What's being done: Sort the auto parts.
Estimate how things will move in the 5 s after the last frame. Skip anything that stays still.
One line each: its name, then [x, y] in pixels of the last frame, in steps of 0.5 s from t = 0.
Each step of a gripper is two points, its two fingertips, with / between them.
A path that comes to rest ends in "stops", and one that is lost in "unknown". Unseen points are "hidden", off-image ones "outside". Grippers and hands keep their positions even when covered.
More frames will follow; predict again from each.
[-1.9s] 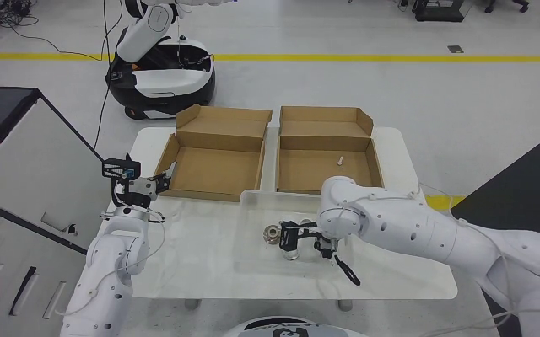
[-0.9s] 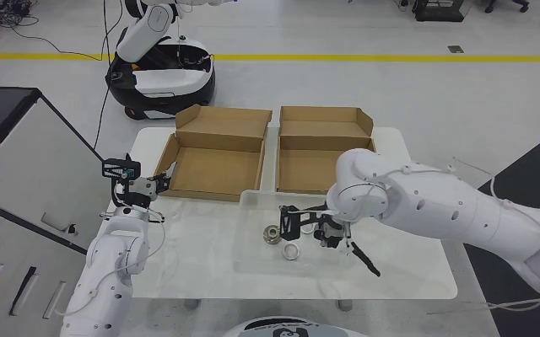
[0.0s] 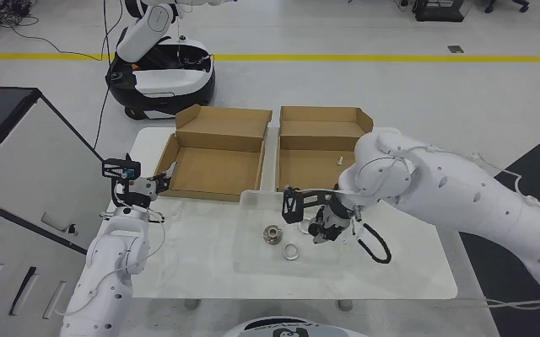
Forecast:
small silver bolt: hidden [301, 233] [288, 230] [278, 224] [289, 216] [322, 218] [345, 220] [369, 221] [411, 203] [382, 203] [348, 205]
robot's right gripper: [316, 238]/[316, 238] [307, 233]/[307, 233] [289, 226]/[288, 225] [278, 225]/[278, 225] [287, 213]/[287, 212] [324, 220]/[323, 219] [334, 216]/[332, 215] [341, 225]/[339, 224] [435, 198]/[432, 198] [362, 204]/[360, 204] [388, 205]/[385, 204]

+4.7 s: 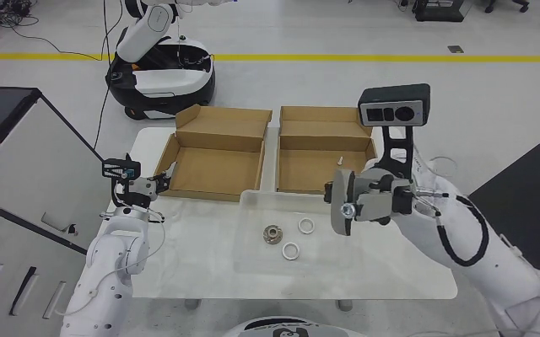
small silver bolt: [348, 211] [348, 201] [348, 191] [366, 183] [392, 175] [392, 175] [362, 137] [330, 100] [318, 99] hidden hidden
robot's right gripper: [345, 212]/[343, 212] [415, 197]/[413, 197] [346, 194]/[344, 194] [382, 179]/[380, 179] [387, 178]/[385, 178] [387, 178]/[385, 178] [323, 104]/[322, 104] [330, 101]/[331, 101] [320, 99]/[321, 99] [323, 123]/[323, 122] [331, 148]/[331, 148]

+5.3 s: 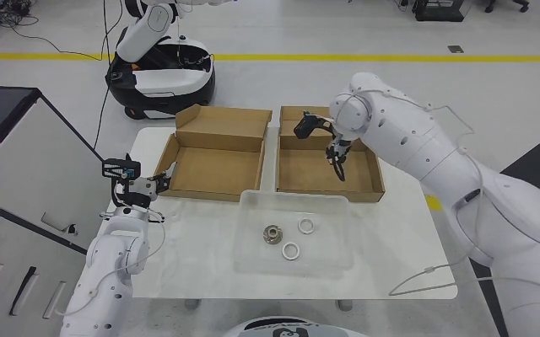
robot's right gripper: [334, 161]/[334, 161] [336, 167]/[337, 166] [334, 171]/[334, 171] [333, 170]/[333, 169] [332, 172]/[332, 172] [330, 176]/[334, 172] [322, 177]/[337, 165] [305, 162]/[331, 142] [290, 152]/[318, 127] [309, 164]/[329, 136] [368, 158]/[364, 139]

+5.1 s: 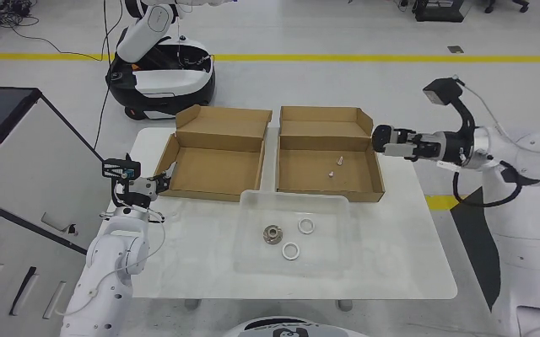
robot's left gripper: [125, 157]/[179, 164] [125, 157]/[179, 164] [140, 148]/[195, 163] [196, 144]/[239, 183] [243, 159]/[268, 211] [254, 167]/[276, 220] [267, 169]/[286, 226] [301, 183]/[314, 244] [317, 193]/[322, 251] [316, 209]/[316, 243] [314, 212]/[311, 238]
robot's right gripper: [384, 153]/[373, 137] [408, 147]/[385, 135] stops

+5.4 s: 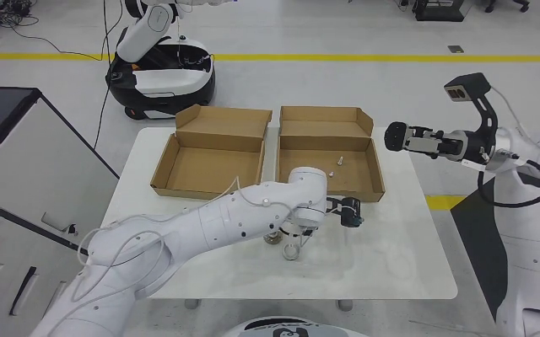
robot's left gripper: [310, 212]/[308, 234] [308, 214]/[306, 233] [307, 215]/[306, 232] [308, 215]/[306, 236] [307, 218]/[306, 240] [305, 220]/[303, 242] [303, 221]/[302, 241] [303, 222]/[303, 241] [303, 223]/[303, 240] [304, 231]/[304, 232] [315, 224]/[315, 225]

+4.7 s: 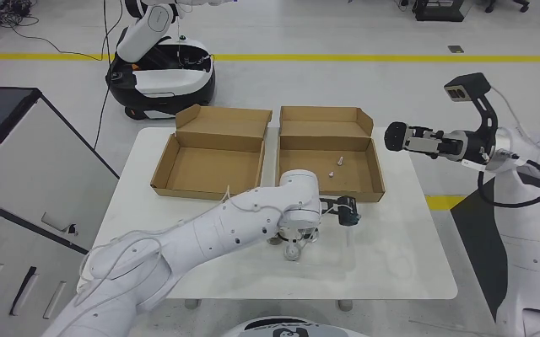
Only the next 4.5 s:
silver metal ring: hidden [316, 228] [307, 217] [305, 215] [286, 208] [259, 215] [221, 230] [213, 233] stops
robot's left gripper: [309, 227]/[309, 228] [315, 220]/[315, 221] [307, 208]/[307, 209] [308, 199]/[308, 200] [289, 202]/[289, 202] [268, 201]/[268, 202] [239, 215]/[239, 216] [232, 217]/[231, 218] stops

